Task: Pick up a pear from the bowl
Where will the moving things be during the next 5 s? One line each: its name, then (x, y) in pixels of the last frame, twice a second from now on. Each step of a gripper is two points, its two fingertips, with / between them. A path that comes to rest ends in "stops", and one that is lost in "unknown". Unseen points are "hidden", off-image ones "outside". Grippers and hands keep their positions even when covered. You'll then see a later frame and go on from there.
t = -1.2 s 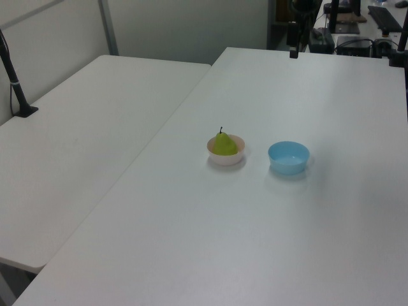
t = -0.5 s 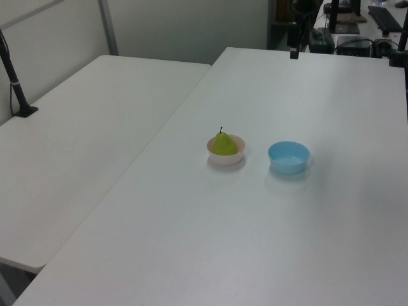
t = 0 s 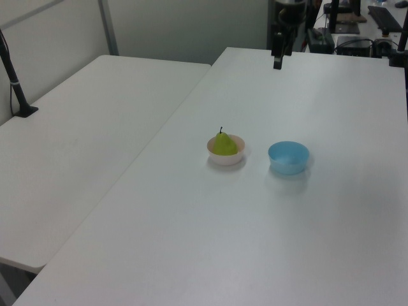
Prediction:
green pear: (224, 145) (224, 145) (224, 145) (224, 145) (224, 145) (224, 144) (226, 138) (232, 117) (239, 108) (241, 116) (243, 117)
gripper: (286, 57)/(276, 70) (256, 94)/(248, 108) (239, 118)/(232, 134) (232, 131)/(226, 147) (233, 138)/(227, 153) (227, 141)/(223, 152) (228, 134)/(224, 144) (237, 111)/(231, 121) (243, 103)/(238, 112) (244, 111)/(239, 120) (246, 94)/(238, 109)

